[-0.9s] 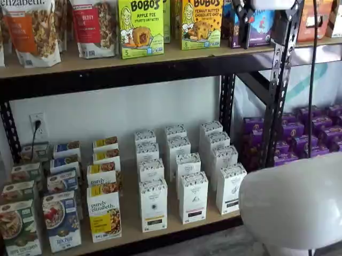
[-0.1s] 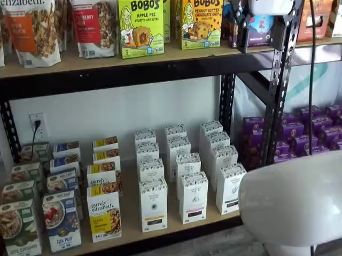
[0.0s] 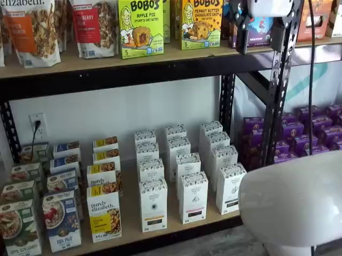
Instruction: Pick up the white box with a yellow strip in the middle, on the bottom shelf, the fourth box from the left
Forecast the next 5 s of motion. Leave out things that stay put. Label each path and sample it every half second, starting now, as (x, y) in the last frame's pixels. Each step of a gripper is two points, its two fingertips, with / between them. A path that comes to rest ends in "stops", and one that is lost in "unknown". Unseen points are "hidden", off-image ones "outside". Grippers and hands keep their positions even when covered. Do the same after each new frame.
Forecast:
gripper: (242, 49)/(275, 47) (234, 60)/(265, 58) (226, 77)/(257, 72) (215, 97)/(244, 93) (205, 114)/(233, 109) (191, 134)/(218, 129) (179, 149)/(205, 144) (167, 160)/(192, 155) (162, 165)/(185, 160) (157, 171)/(179, 166) (151, 181)/(173, 175)

